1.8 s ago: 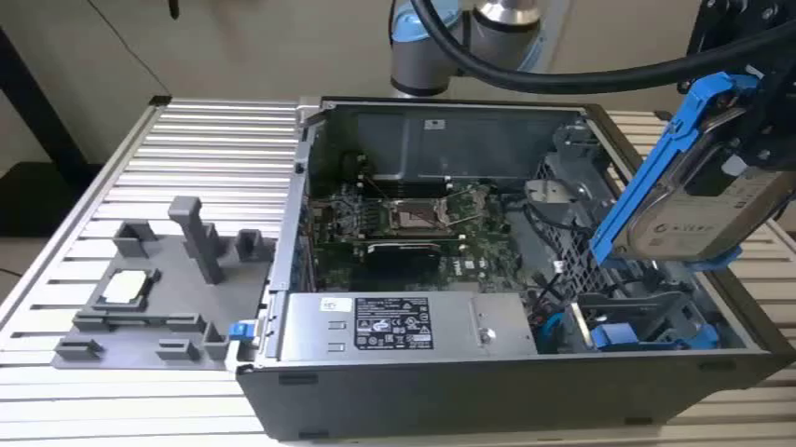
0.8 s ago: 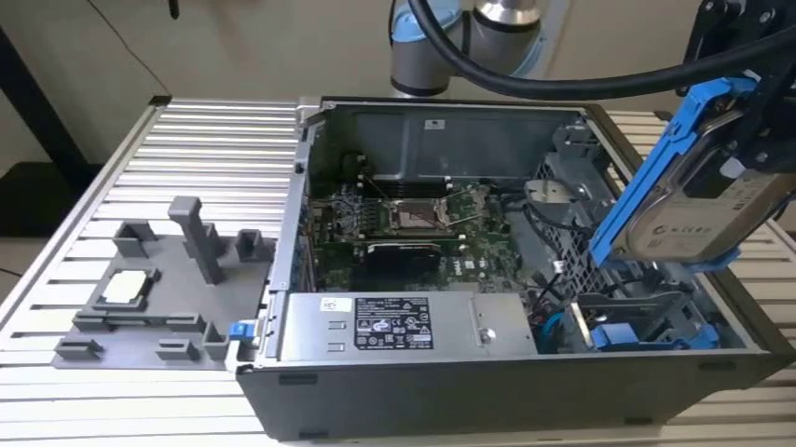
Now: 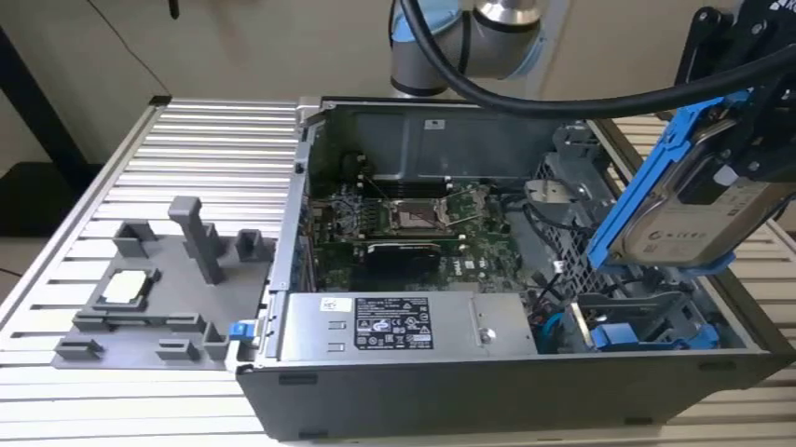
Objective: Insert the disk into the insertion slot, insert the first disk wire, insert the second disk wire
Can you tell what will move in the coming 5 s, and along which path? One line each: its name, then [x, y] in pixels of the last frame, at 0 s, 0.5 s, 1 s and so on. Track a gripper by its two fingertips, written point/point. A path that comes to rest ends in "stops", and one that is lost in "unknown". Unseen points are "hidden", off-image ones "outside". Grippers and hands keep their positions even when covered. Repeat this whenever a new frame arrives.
hard disk in blue caddy: [703, 191] [699, 196] [695, 202] [692, 208] [688, 213] [685, 219] [682, 223] [680, 227] [678, 231] [676, 236] [675, 241]
gripper: [675, 177]/[693, 199] [672, 183]/[690, 204] [669, 188]/[687, 209] [667, 193]/[684, 214] [664, 197]/[680, 219] [661, 202]/[677, 223] [659, 206]/[675, 227] [658, 210]/[674, 231] [656, 214]/[672, 235] [655, 218]/[671, 240] [655, 223]/[670, 245]

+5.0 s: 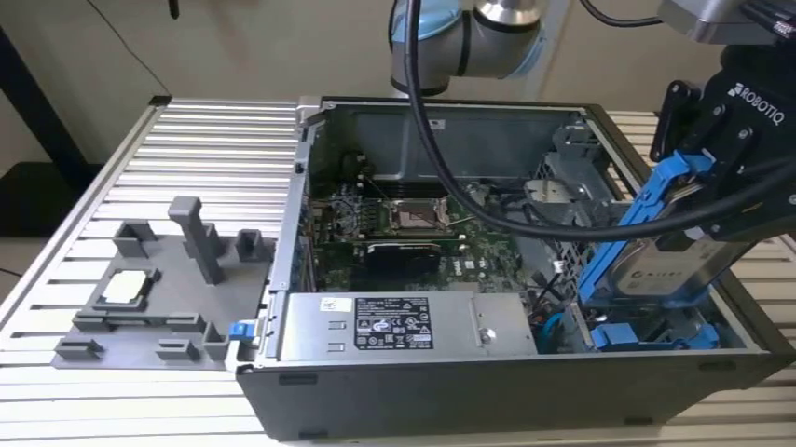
hard disk in blue caddy: [675, 241] [674, 246] [674, 250] [673, 254] [672, 257] [670, 260] [669, 265] [665, 271] [661, 278] [656, 284] [651, 293]
gripper: [655, 223]/[670, 245] [654, 228]/[669, 250] [653, 233]/[668, 255] [654, 237]/[669, 258] [653, 240]/[667, 261] [652, 242]/[667, 264] [653, 245]/[667, 266] [648, 251]/[662, 273] [643, 258]/[656, 279] [638, 264]/[651, 286] [636, 266]/[650, 288]

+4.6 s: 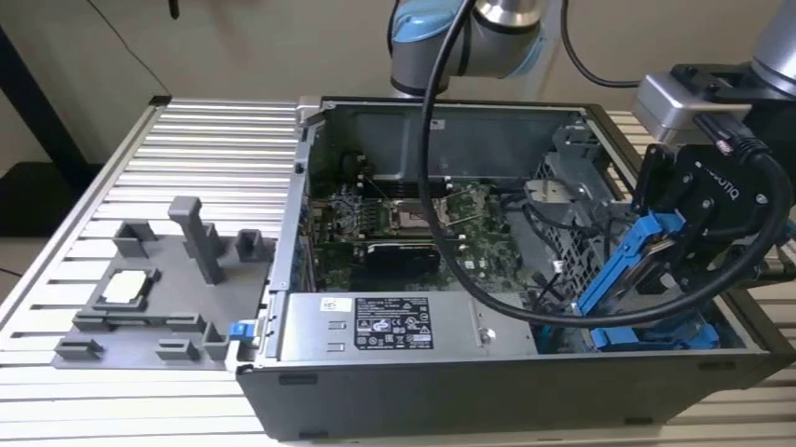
hard disk in blue caddy: [655, 286] [650, 295] [645, 305] [640, 315] stops
gripper: [637, 265]/[650, 287] [635, 264]/[650, 290] [641, 253]/[659, 282] [647, 241]/[666, 270] [649, 229]/[666, 258] [662, 228]/[679, 257] [668, 227]/[686, 256] [669, 227]/[687, 256] stops

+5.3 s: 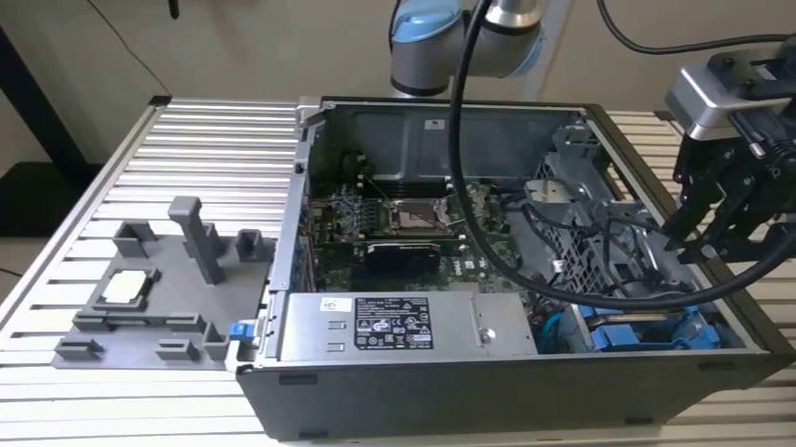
gripper: [675, 228]/[692, 256] [679, 236]/[686, 248] [680, 238]/[685, 246] [680, 238]/[685, 246] [680, 238]/[685, 247] [679, 240]/[684, 249] [681, 247]/[686, 256] [680, 253]/[686, 262] [679, 260]/[684, 268] [679, 266]/[684, 275] [682, 274]/[688, 283]

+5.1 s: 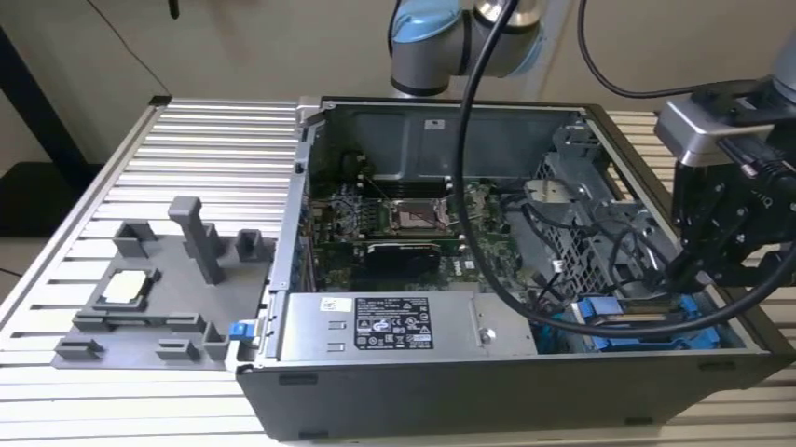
gripper: [681, 275]/[687, 284] [674, 277]/[680, 286] [670, 280]/[676, 288] [667, 278]/[673, 287] [666, 279]/[671, 287] [665, 281]/[670, 290] stops

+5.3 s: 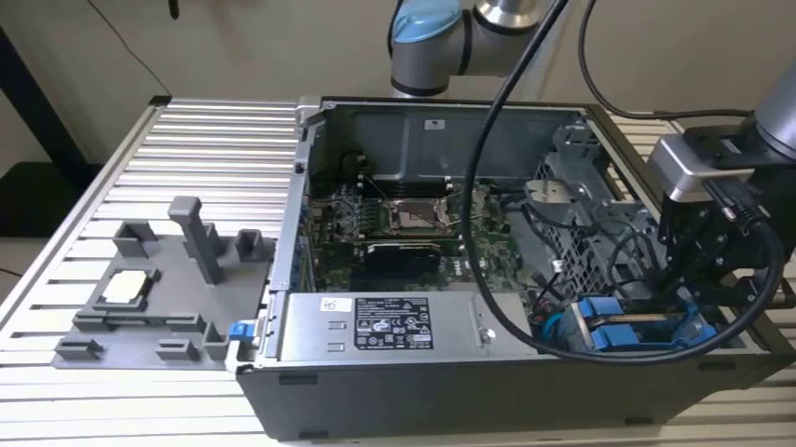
gripper: [664, 288]/[669, 296] [661, 291]/[666, 300] [658, 292]/[663, 301] [668, 276]/[677, 291] [680, 262]/[690, 277] [686, 254]/[696, 269] [679, 249]/[689, 264] [658, 239]/[668, 253] [636, 232]/[645, 246] [612, 227]/[619, 241] [596, 215]/[602, 229]

